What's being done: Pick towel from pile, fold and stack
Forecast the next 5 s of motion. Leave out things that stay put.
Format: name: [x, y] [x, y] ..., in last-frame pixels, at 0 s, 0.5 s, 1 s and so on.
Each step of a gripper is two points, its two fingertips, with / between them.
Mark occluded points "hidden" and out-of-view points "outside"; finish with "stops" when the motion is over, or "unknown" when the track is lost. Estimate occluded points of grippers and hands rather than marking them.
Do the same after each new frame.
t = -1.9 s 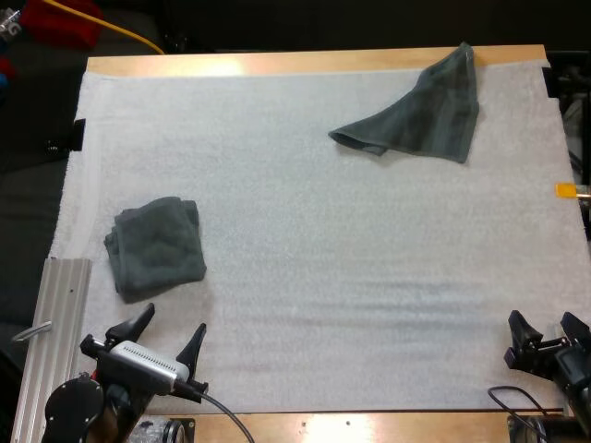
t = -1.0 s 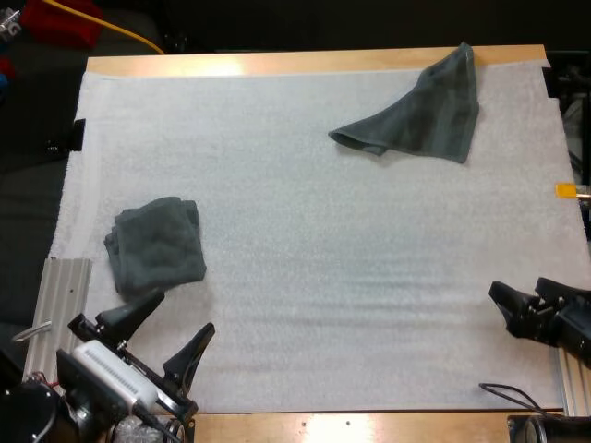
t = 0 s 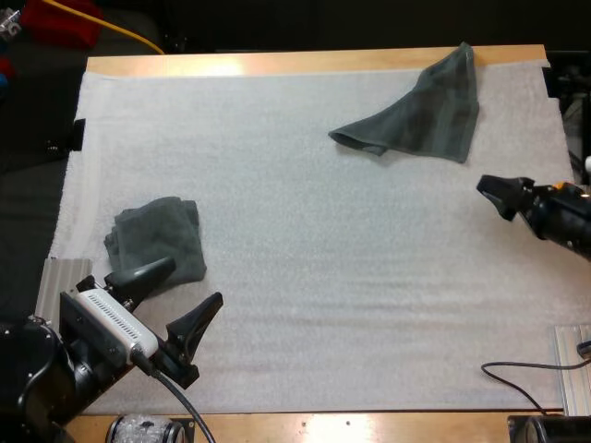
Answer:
dark grey towel: [425, 116] [425, 116] [425, 116] [425, 116] [425, 116] [425, 116] [425, 116] [420, 116] [399, 128] [380, 157] [369, 197]
robot's left gripper: [177, 269]/[217, 298] [179, 270]/[218, 299] [183, 278]/[221, 306] [187, 281]/[223, 311] [190, 283]/[225, 313] [190, 283]/[225, 313] [190, 283]/[225, 313] [190, 283]/[225, 314] [194, 280]/[228, 307] stops
robot's right gripper: [480, 185]/[519, 182] [406, 160]/[442, 160] [391, 136]/[427, 143] [377, 121]/[409, 132] [388, 114]/[413, 133] [381, 117]/[402, 139] [378, 115]/[398, 137] [382, 123]/[386, 127] [367, 134]/[368, 134] [373, 158]/[375, 158] [358, 203]/[360, 202]

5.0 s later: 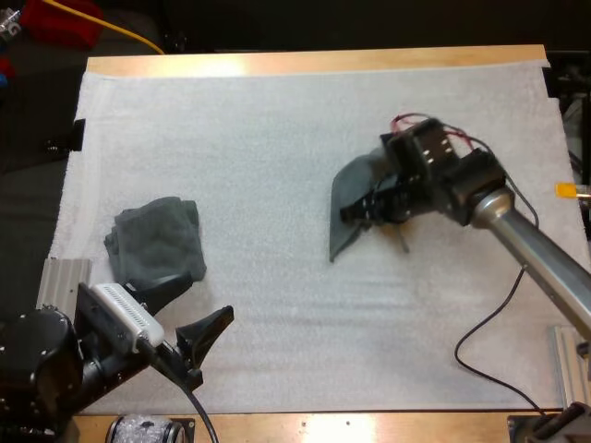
dark grey towel: [369, 197] [353, 232] [337, 266] [333, 273] stops
robot's left gripper: [194, 283]/[229, 310] [194, 285]/[229, 311] [195, 292]/[230, 317] [195, 292]/[230, 317] [195, 292]/[230, 317] [196, 299]/[230, 322] stops
robot's right gripper: [358, 203]/[360, 202] [334, 253]/[335, 251] [317, 271]/[339, 246] [308, 281]/[340, 242] [341, 276]/[377, 234] [376, 280]/[418, 242] [364, 298]/[409, 277] [354, 295]/[393, 294] [354, 300]/[387, 308] [349, 296]/[381, 309] [349, 294]/[373, 305]

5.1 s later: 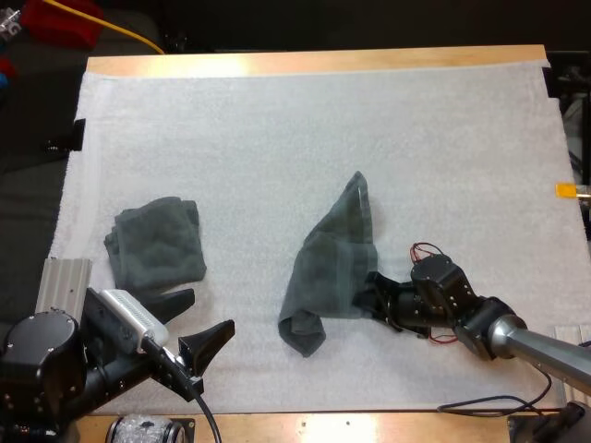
dark grey towel: [333, 273] [333, 273] [333, 269] [336, 262] [335, 253] [333, 244] [331, 234] [336, 240] [341, 246] [350, 259] [349, 256]
robot's right gripper: [354, 295]/[372, 302] [364, 303]/[365, 303] [364, 284]/[365, 283] [361, 239]/[362, 238] [351, 188]/[352, 187] [333, 158]/[334, 156] [334, 183]/[335, 181] [360, 241]/[361, 240] [400, 272]/[401, 270] [437, 313]/[438, 312] [432, 310]/[433, 309]

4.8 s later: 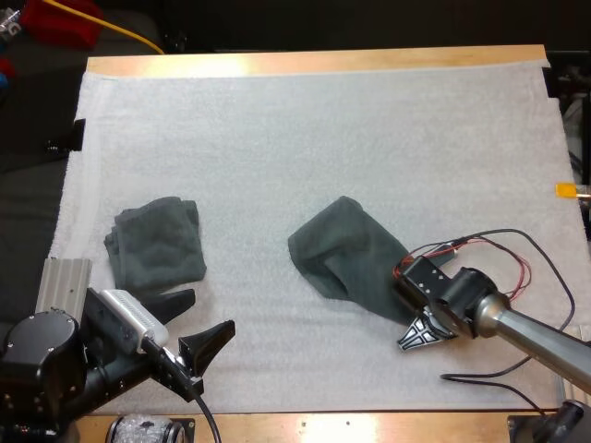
dark grey towel: [352, 260] [344, 250] [339, 244] [323, 250] [313, 253] [319, 247] [337, 247] [342, 249] stops
robot's left gripper: [197, 301]/[230, 324] [197, 301]/[230, 324] [197, 301]/[230, 324] [197, 301]/[230, 324] [197, 301]/[230, 324] [197, 301]/[230, 324] [197, 301]/[230, 324] [211, 312]/[243, 332] [229, 291]/[258, 296] [254, 291]/[283, 290] [277, 296]/[304, 290]
robot's right gripper: [441, 313]/[442, 312] [396, 270]/[397, 269] [361, 200]/[363, 199] [310, 209]/[311, 207] [304, 219]/[305, 217] [353, 198]/[354, 197] [421, 217]/[422, 216] [437, 253]/[438, 252] [434, 251]/[436, 250] [431, 251]/[432, 250] [429, 252]/[431, 251]

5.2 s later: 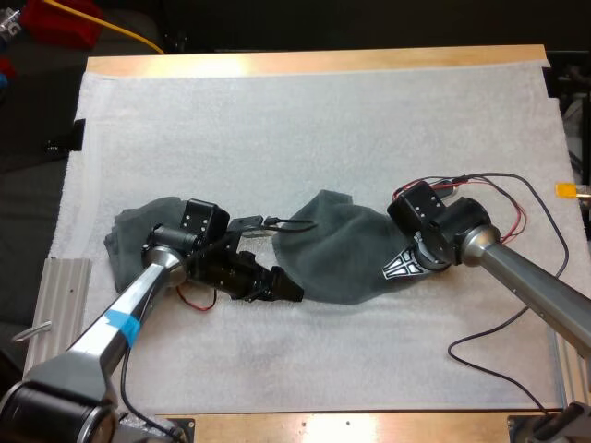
dark grey towel: [344, 251] [344, 251] [344, 251] [344, 253] [344, 254] [344, 255] [345, 255] [347, 276] [354, 329] [347, 336] [332, 316]
robot's left gripper: [282, 294]/[308, 287] [292, 289]/[316, 280] [321, 292]/[346, 288] [333, 300]/[351, 294] [328, 308]/[338, 305] [313, 307]/[313, 307] [295, 258]/[296, 259] [285, 282]/[286, 282] [293, 329]/[293, 330] [278, 341]/[279, 342] [274, 310]/[275, 310]
robot's right gripper: [429, 251]/[430, 250] [428, 251]/[429, 250] [425, 249]/[426, 249] [424, 249]/[426, 248] [424, 248]/[425, 247] [419, 258]/[422, 256] [412, 247]/[414, 246] [417, 256]/[418, 255] [426, 304]/[427, 303] [426, 322]/[428, 321] [409, 301]/[410, 300]

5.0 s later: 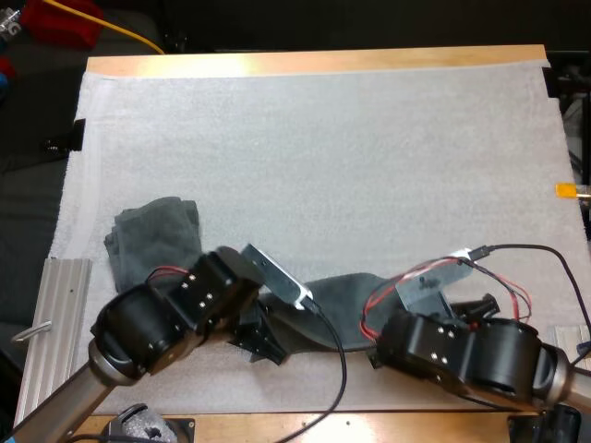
dark grey towel: [332, 316] [329, 308] [328, 302] [328, 296] [328, 292] [328, 288] [328, 280] [326, 270] stops
robot's left gripper: [274, 310]/[275, 310] [280, 297]/[280, 297] [281, 278]/[282, 278] [282, 262]/[283, 262] [274, 248]/[276, 248] [283, 243]/[284, 243] [272, 224]/[277, 222] [261, 207]/[275, 189] [263, 202]/[275, 185] [248, 202]/[266, 193] [223, 240]/[251, 239]
robot's right gripper: [409, 301]/[410, 300] [396, 273]/[398, 272] [396, 253]/[397, 253] [397, 232]/[398, 232] [387, 214]/[389, 214] [381, 208]/[382, 208] [382, 191]/[384, 191] [358, 164]/[386, 173] [345, 165]/[376, 165] [372, 196]/[407, 184] [393, 217]/[429, 203]

